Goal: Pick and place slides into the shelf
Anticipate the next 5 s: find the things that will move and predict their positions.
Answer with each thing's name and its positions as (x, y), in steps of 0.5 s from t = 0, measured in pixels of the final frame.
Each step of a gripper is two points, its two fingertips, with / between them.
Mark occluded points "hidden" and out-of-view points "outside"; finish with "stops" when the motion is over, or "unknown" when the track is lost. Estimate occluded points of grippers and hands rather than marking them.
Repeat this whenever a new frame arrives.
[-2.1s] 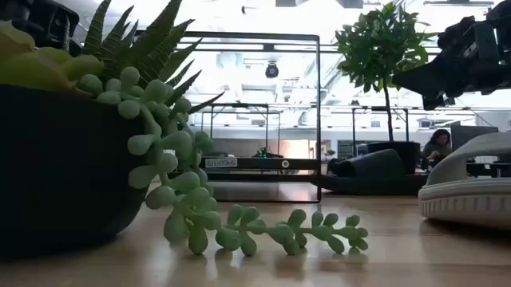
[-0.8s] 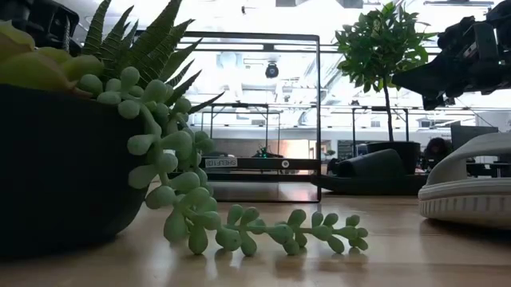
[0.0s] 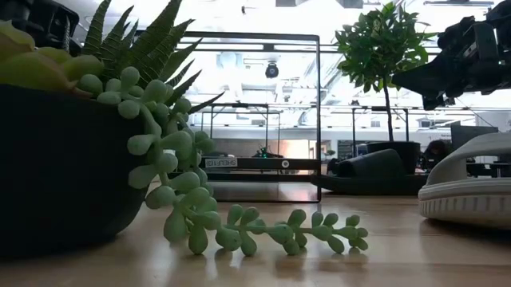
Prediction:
robot's left gripper: (126, 54)/(126, 54) (127, 55)/(127, 55) (130, 56)/(129, 56) (129, 52)/(129, 52) (136, 46)/(136, 46) (137, 58)/(137, 57) stops
robot's right gripper: (391, 82)/(391, 82) (391, 82)/(391, 82) (391, 82)/(391, 82) (391, 82)/(391, 82) (389, 65)/(389, 65) (388, 61)/(388, 61) (369, 70)/(369, 70) (367, 118)/(379, 131) (371, 143)/(391, 159) (364, 145)/(384, 161) (362, 145)/(377, 157)

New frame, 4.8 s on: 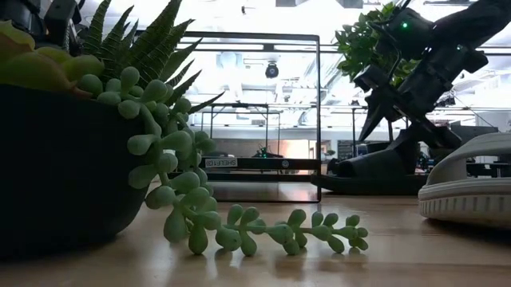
black slide sandal: (370, 176) (369, 176) (363, 177) (356, 177) (355, 176) (355, 176) (355, 177) (367, 164) (382, 148) (376, 107) (371, 63)
robot's right gripper: (360, 143)/(379, 158) (365, 148)/(374, 155) (351, 161)/(362, 170) (348, 161)/(352, 165) (345, 153)/(358, 165) (338, 147)/(349, 159) (338, 159)/(345, 167) (341, 162)/(341, 162) (364, 138)/(364, 138) (361, 84)/(361, 84) (355, 34)/(355, 34)

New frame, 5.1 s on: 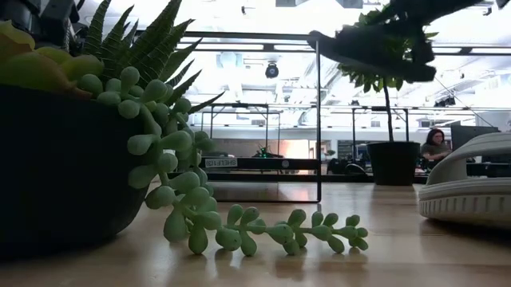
black slide sandal: (370, 54) (366, 31) (336, 20) (307, 29) (281, 57) (265, 81) (259, 101) (252, 117) (248, 125) (246, 128) (245, 131)
robot's right gripper: (359, 32)/(359, 32) (353, 8)/(353, 8) outside (291, 4)/(291, 4) (271, 41)/(271, 41) (254, 65)/(254, 65) (252, 84)/(252, 84) (243, 101)/(243, 101) (237, 110)/(237, 110) (238, 114)/(238, 114) (239, 114)/(239, 114)

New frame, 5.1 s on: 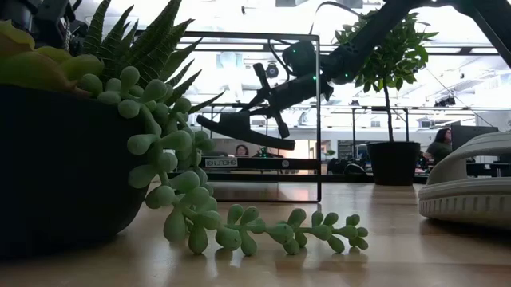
black slide sandal: (244, 132) (245, 132) (248, 134) (239, 130) (241, 136) (244, 142) (243, 143) (240, 147) (238, 151) stops
robot's left gripper: (135, 59)/(135, 59) (135, 59)/(135, 59) (135, 59)/(135, 59) (135, 59)/(135, 59) (133, 58)/(133, 58) (133, 58)/(133, 58) (133, 58)/(133, 58) (133, 58)/(133, 57) (133, 57)/(133, 57) (135, 59)/(134, 59) (140, 72)/(140, 72)
robot's right gripper: (239, 114)/(239, 114) (238, 111)/(240, 116) (239, 114)/(241, 119) (227, 108)/(229, 114) (228, 118)/(231, 123) (229, 121)/(235, 129) (227, 119)/(233, 127) (228, 124)/(235, 131) (228, 124)/(235, 132) (233, 113)/(238, 120) (239, 127)/(240, 128)

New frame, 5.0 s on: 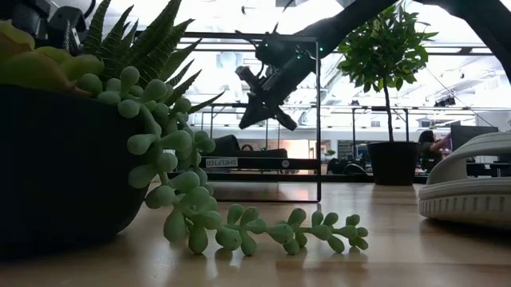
robot's left gripper: (140, 72)/(140, 72) (143, 75)/(143, 75) (142, 78)/(142, 78) (142, 78)/(142, 78) (141, 83)/(141, 83) (140, 84)/(140, 84) (140, 84)/(140, 84) (140, 84)/(140, 84) (140, 84)/(140, 84) (140, 83)/(140, 83) (141, 46)/(141, 46)
robot's right gripper: (239, 127)/(240, 128) (249, 139)/(249, 139) (256, 152)/(256, 152) (263, 155)/(263, 155) (247, 147)/(247, 147) (233, 135)/(233, 135) (232, 132)/(232, 132) (227, 137)/(227, 137) (224, 136)/(224, 136) (211, 93)/(211, 93) (222, 15)/(222, 15)

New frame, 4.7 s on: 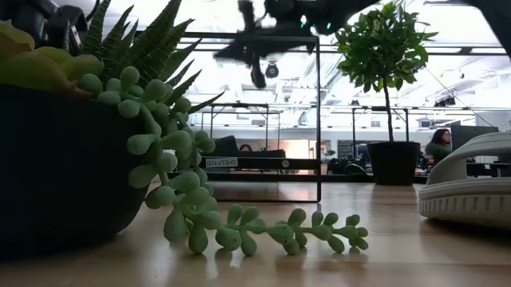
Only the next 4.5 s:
robot's left gripper: (142, 72)/(142, 72) (137, 15)/(137, 15) outside outside outside outside outside outside outside outside
robot's right gripper: (213, 55)/(213, 55) (223, 8)/(223, 8) (243, 30)/(243, 30) (253, 33)/(253, 33) (260, 38)/(260, 38) (259, 42)/(259, 42) (257, 41)/(257, 41) stops

